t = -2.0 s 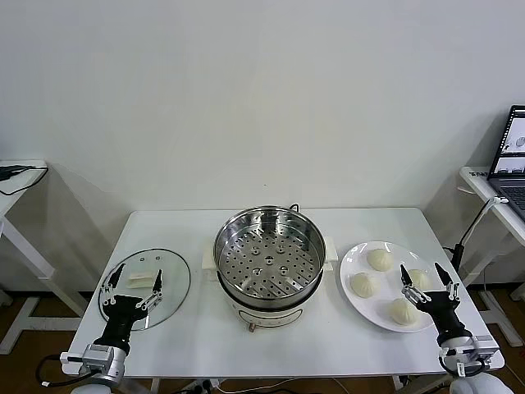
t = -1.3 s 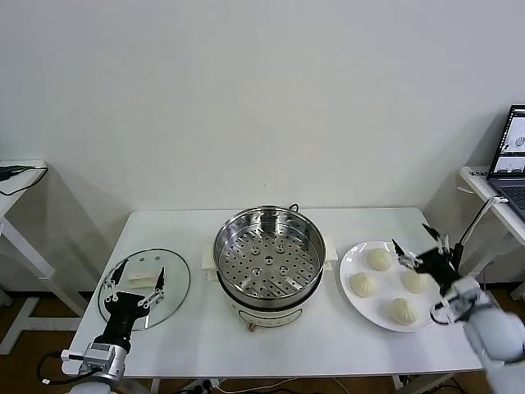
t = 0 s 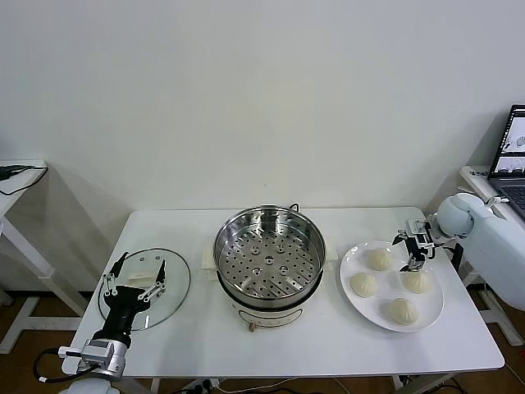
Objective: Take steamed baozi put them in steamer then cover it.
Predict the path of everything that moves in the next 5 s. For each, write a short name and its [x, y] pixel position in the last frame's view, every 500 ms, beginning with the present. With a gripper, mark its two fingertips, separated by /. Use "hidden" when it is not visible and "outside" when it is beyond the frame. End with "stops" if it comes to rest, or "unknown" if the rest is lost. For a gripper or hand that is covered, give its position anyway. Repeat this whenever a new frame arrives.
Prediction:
white baozi: [380, 259] [380, 259] [378, 259] [382, 246] [359, 217] [326, 218] [291, 229] [277, 234] stops
robot's left gripper: [124, 254]/[163, 262] [122, 255]/[161, 262] [124, 256]/[162, 263] [127, 255]/[165, 263] [126, 255]/[165, 264] [123, 257]/[162, 267] [119, 259]/[157, 269] [120, 260]/[159, 270] [122, 262]/[160, 272] [127, 262]/[165, 273] [130, 262]/[169, 273]
robot's right gripper: [395, 246]/[402, 273] [384, 249]/[391, 274] [381, 252]/[386, 270] [382, 234]/[390, 254] [344, 201]/[364, 219] [292, 208]/[317, 216] [272, 227]/[296, 232] [265, 234]/[288, 238] [265, 227]/[294, 234] [299, 207]/[327, 226] [363, 236]/[383, 264]

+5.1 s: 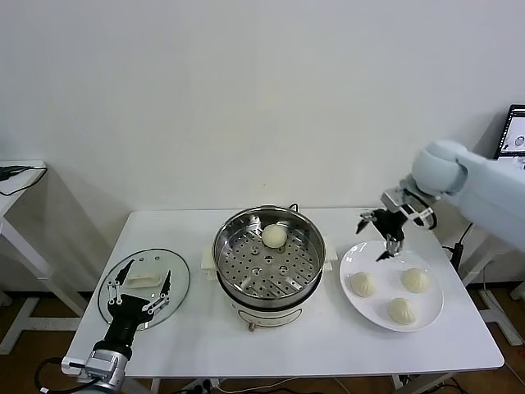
white baozi: [363, 284] [363, 284] [363, 284] [363, 284] [365, 282] [369, 265] [350, 240] [300, 234] [261, 248] [245, 257] [242, 259]
robot's left gripper: [131, 261]/[169, 272] [128, 262]/[167, 273] [129, 264]/[167, 274] [129, 264]/[167, 275] [130, 264]/[167, 275] [130, 262]/[167, 273] [125, 256]/[164, 268] [118, 254]/[156, 265] [116, 255]/[154, 266] stops
robot's right gripper: [367, 243]/[385, 271] [370, 261]/[383, 288] [366, 269]/[377, 296] [365, 273]/[376, 299] [366, 275]/[375, 296] [376, 251]/[384, 273] [348, 220]/[357, 244] [293, 227]/[301, 251] [260, 241]/[267, 263] [249, 246]/[256, 267] [246, 245]/[255, 270]

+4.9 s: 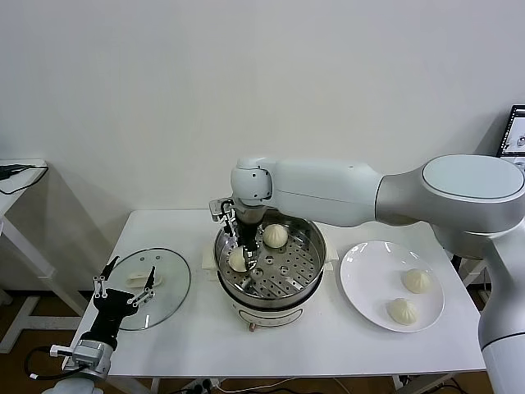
white baozi: [403, 311] [403, 311] [403, 311] [403, 311] [403, 311] [403, 311] [403, 310] [404, 306] [399, 263] [354, 204] [304, 218]
robot's right gripper: [246, 247]/[254, 270] [263, 229]/[273, 257] [350, 228]/[363, 258] [397, 267]/[411, 298] [406, 289]/[420, 319] [404, 297]/[418, 327] [403, 302]/[415, 326] [406, 294]/[416, 317] [395, 242]/[406, 266] [341, 192]/[360, 212] [294, 217]/[320, 226]

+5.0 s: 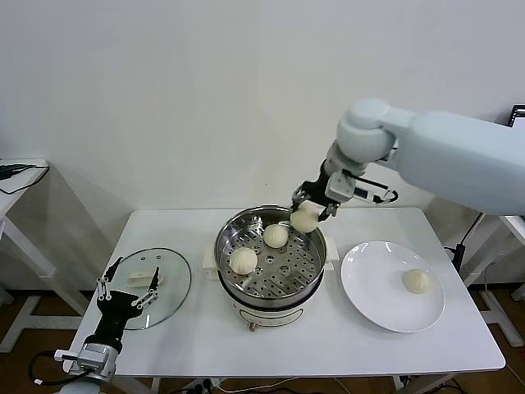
white baozi: [304, 218] [286, 249] [278, 268] [277, 279] [276, 283] stops
robot's left gripper: [119, 259]/[157, 269] [117, 260]/[155, 270] [115, 261]/[153, 270] [115, 261]/[153, 271] [115, 261]/[153, 271] [120, 262]/[157, 272] [127, 259]/[164, 270] stops
robot's right gripper: [294, 217]/[320, 226] [274, 250]/[300, 252] [267, 273]/[294, 271] [268, 283]/[294, 281] [265, 281]/[298, 279] [282, 234]/[316, 243] [356, 221]/[380, 248] [407, 246]/[422, 276] [422, 258]/[434, 287] [422, 267]/[434, 295] [419, 269]/[431, 296]

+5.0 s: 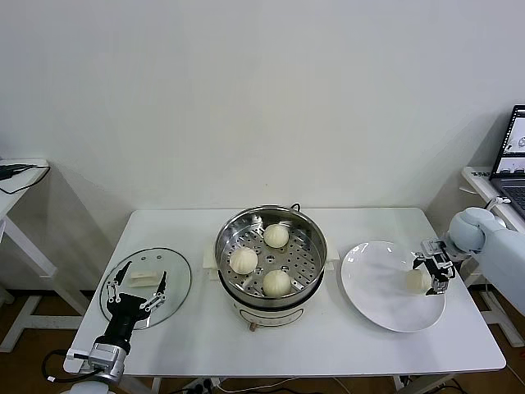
white baozi: [417, 281] [417, 281] [418, 279] [385, 261] [353, 244] [317, 236] [302, 244] [304, 251] [304, 254] [302, 255] [302, 258]
robot's left gripper: [128, 263]/[165, 273] [128, 263]/[165, 273] [129, 262]/[165, 273] [130, 260]/[167, 271] [128, 256]/[166, 268] [122, 254]/[161, 265] [121, 253]/[159, 264] stops
robot's right gripper: [419, 269]/[431, 296] [417, 272]/[428, 295] [418, 270]/[429, 292] [417, 246]/[426, 270] [363, 228]/[372, 255] [315, 224]/[325, 249] [304, 234]/[314, 258] [305, 240]/[315, 263] [305, 243]/[315, 265] [303, 244]/[313, 266] [302, 237]/[313, 264]

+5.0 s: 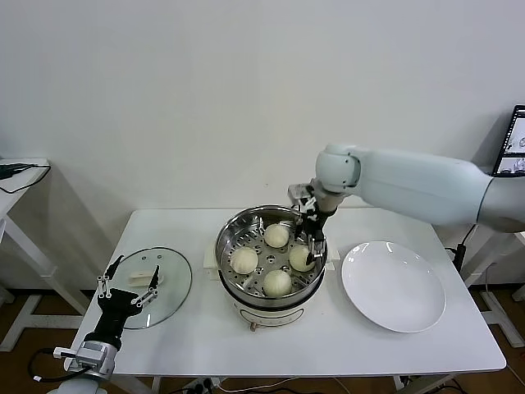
robot's left gripper: [120, 257]/[157, 267] [123, 256]/[161, 267] [124, 254]/[162, 264] [124, 247]/[163, 257] [125, 249]/[164, 259] [126, 263]/[157, 279] [131, 275]/[146, 293] [133, 265]/[143, 283] [137, 255]/[144, 272] [142, 255]/[147, 267] [144, 259]/[145, 261]
robot's right gripper: [302, 237]/[313, 264] [315, 207]/[323, 236] [336, 153]/[327, 184] [381, 133]/[351, 153] [400, 211]/[365, 215] [398, 252]/[362, 250] [390, 264]/[354, 261] [386, 267]/[350, 264] [385, 269]/[349, 266] [382, 271]/[346, 269] [380, 271]/[345, 269]

